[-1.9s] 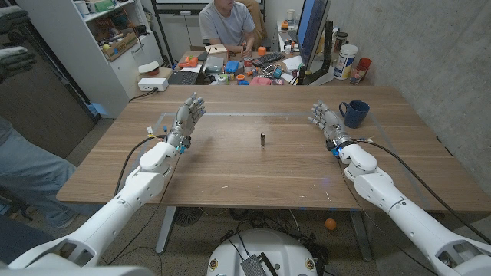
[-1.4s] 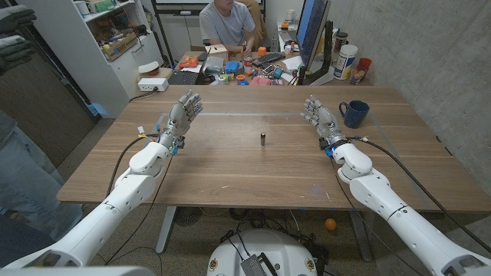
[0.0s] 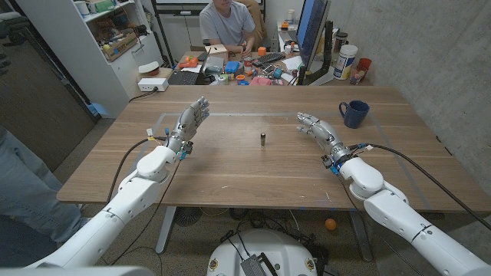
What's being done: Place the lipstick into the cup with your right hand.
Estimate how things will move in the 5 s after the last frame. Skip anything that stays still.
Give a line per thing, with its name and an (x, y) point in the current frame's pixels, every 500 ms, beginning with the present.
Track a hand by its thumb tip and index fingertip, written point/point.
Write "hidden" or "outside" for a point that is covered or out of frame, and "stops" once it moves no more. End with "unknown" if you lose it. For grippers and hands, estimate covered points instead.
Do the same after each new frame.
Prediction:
left robot hand: (203, 97)/(206, 100) (202, 101)/(206, 104) (201, 104)/(206, 108) (200, 105)/(205, 108) (199, 106)/(204, 108) (198, 106)/(204, 109) (198, 107)/(203, 110) (196, 109)/(202, 111) (195, 110)/(201, 113) stops
right robot hand: (298, 117)/(298, 113) (283, 128)/(286, 119) (270, 136)/(275, 124) (265, 140)/(268, 125) (260, 143)/(262, 126) (258, 144)/(259, 125) (256, 142)/(257, 124) (255, 141)/(256, 124) (257, 141)/(256, 125) (260, 142)/(258, 128) (261, 143)/(260, 132)

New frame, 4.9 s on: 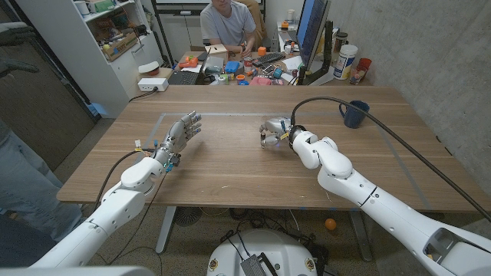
small dark lipstick tube: (263, 140) (263, 140) (263, 139) (262, 138) (263, 136) (265, 131) (268, 121) (271, 111) (277, 102) (282, 94) (294, 88)
right robot hand: (261, 143)/(260, 131) (262, 143)/(262, 135) (262, 143)/(260, 137) (261, 143)/(259, 137) (262, 142)/(260, 136) (265, 136)/(262, 130) (268, 126)/(265, 120) (271, 116)/(268, 110) (276, 106)/(274, 101) (282, 97)/(280, 91) (293, 91)/(292, 86)

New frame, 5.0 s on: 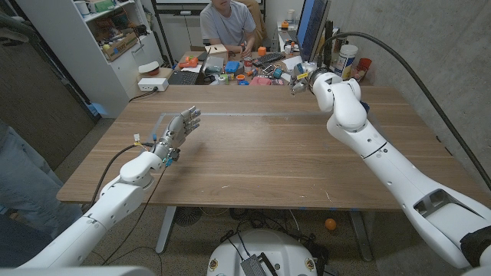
small dark lipstick tube: (294, 88) (306, 84) (320, 81) (333, 80) (344, 83) (353, 87) (362, 92) (362, 99) (361, 104) hidden hidden
right robot hand: (293, 91)/(292, 86) (306, 87)/(305, 82) (319, 84)/(318, 79) (333, 82)/(332, 78) (344, 84)/(343, 80) (353, 88)/(352, 84) (362, 91)/(362, 87) (363, 98)/(363, 94) (361, 101)/(361, 98) (359, 102)/(360, 100) (357, 104)/(358, 101)

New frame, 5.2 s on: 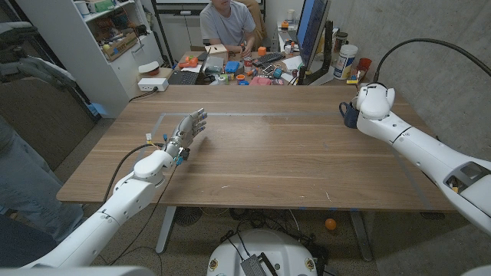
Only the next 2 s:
left robot hand: (203, 109)/(206, 113) (203, 110)/(206, 113) (203, 110)/(206, 114) (201, 108)/(205, 113) (194, 101)/(199, 105)
right robot hand: (357, 104)/(357, 101) (356, 104)/(357, 101) (355, 103)/(358, 100) (351, 95)/(356, 87) (330, 86)/(336, 75)

